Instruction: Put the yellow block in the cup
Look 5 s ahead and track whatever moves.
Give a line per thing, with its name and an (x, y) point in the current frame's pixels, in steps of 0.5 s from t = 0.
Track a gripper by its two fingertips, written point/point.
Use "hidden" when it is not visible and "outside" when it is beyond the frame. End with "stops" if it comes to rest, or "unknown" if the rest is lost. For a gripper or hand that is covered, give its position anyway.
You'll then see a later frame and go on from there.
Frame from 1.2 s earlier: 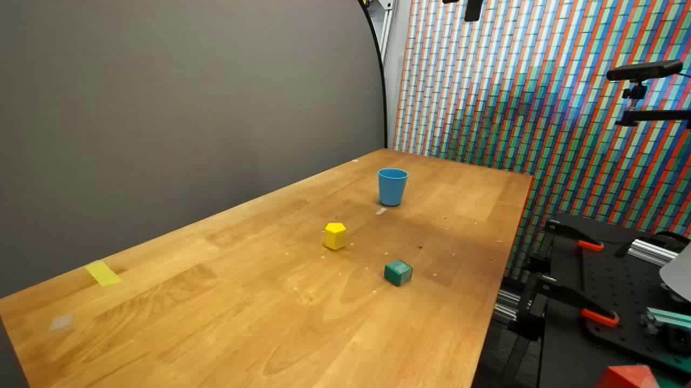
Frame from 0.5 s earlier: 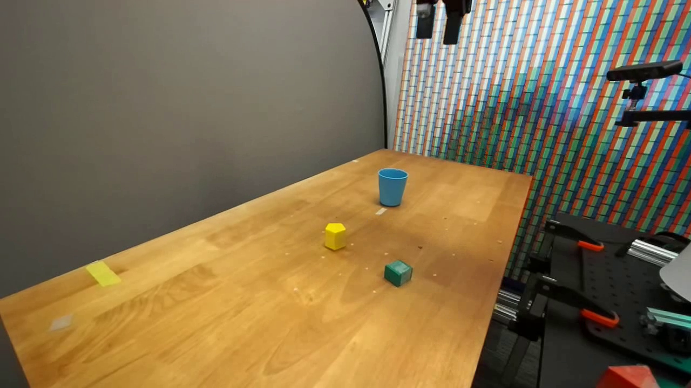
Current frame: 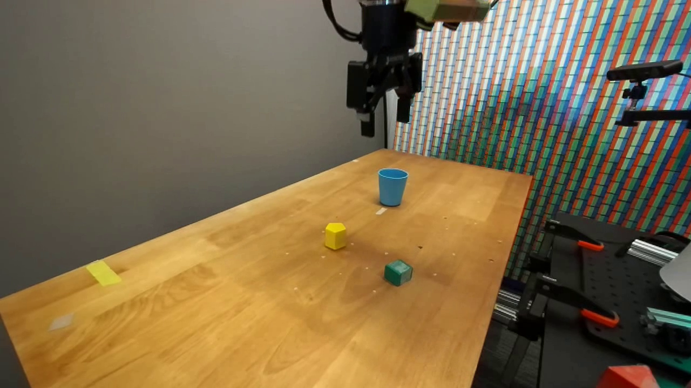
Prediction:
yellow block: (335, 236) (335, 236) (335, 236) (335, 236) (334, 235) (341, 222) (362, 187) (383, 152) hidden hidden hidden
gripper: (401, 121)/(369, 134) (383, 172)/(350, 188) (359, 201)/(323, 214) (351, 221)/(314, 236) (345, 230)/(318, 247) (338, 221)/(323, 230) (353, 129)/(337, 136) (391, 121)/(375, 127) (407, 150)/(392, 157) (407, 161)/(385, 171) (391, 133)/(356, 141)

